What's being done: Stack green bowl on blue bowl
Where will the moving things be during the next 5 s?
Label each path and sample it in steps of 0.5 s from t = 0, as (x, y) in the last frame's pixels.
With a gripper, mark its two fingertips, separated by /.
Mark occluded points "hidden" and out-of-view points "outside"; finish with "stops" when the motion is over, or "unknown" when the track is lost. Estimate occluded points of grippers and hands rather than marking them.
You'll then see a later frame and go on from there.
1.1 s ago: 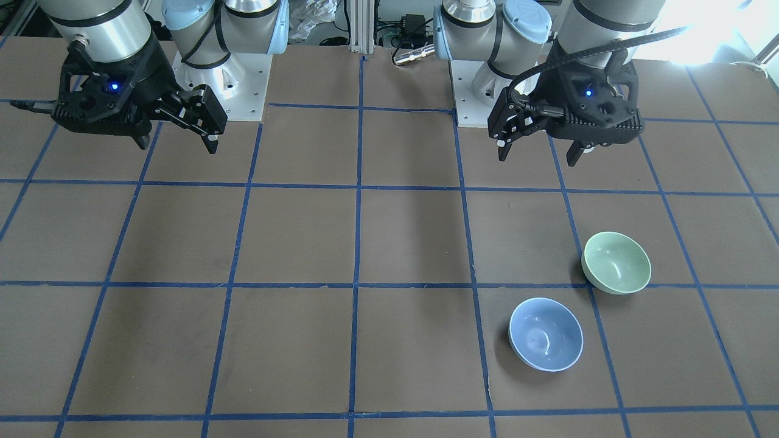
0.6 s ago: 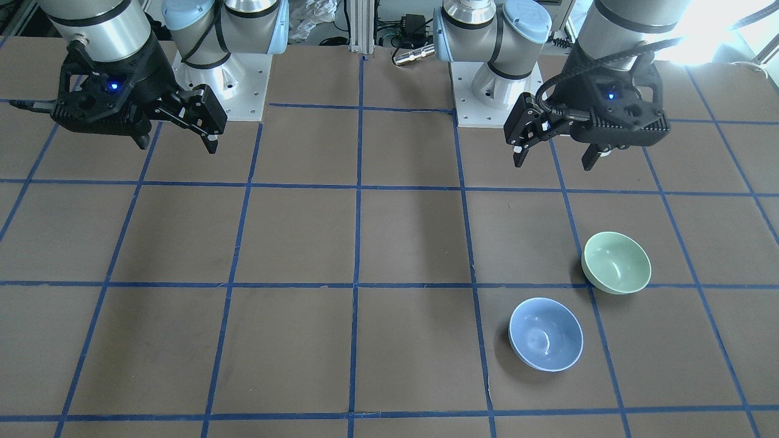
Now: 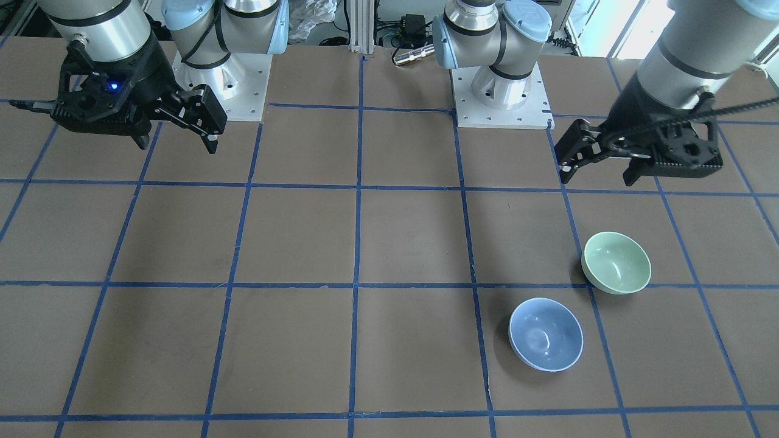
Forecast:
green bowl: (616, 263) (616, 263) (616, 263) (616, 263) (616, 262) (617, 262) (611, 265) (596, 274) (582, 282) (585, 304) (576, 314)
robot's left gripper: (620, 182)/(562, 179) (670, 211)/(619, 206) (687, 242)/(643, 238) (677, 264)/(637, 261) (665, 267)/(628, 264) (648, 266)/(634, 264) (647, 266)/(645, 265) (651, 271)/(649, 271) (614, 288)/(612, 287) (614, 311)/(612, 311) (603, 324)/(601, 324)

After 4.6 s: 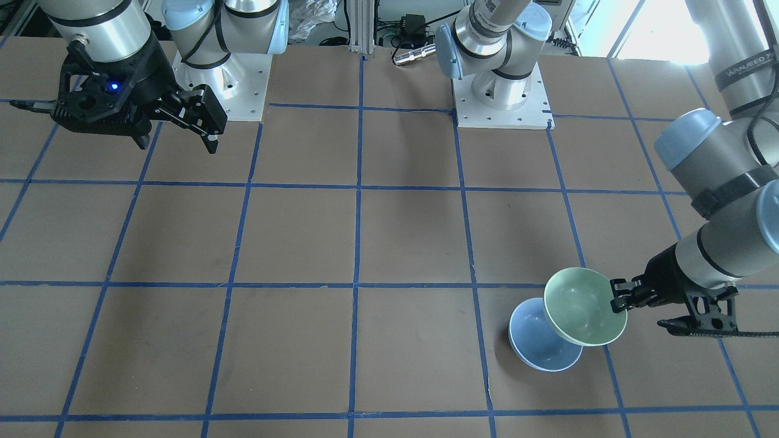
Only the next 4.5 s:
green bowl: (585, 307) (575, 315) (564, 324) (557, 329) (554, 330) stops
robot's left gripper: (613, 314)/(611, 314) (601, 326)/(600, 326) (592, 330)/(590, 330) (584, 328)/(582, 328) (585, 326)/(574, 325) (601, 325)/(568, 322) (577, 284)/(533, 279) (545, 201)/(494, 197) (547, 152)/(493, 149) (556, 147)/(499, 144)

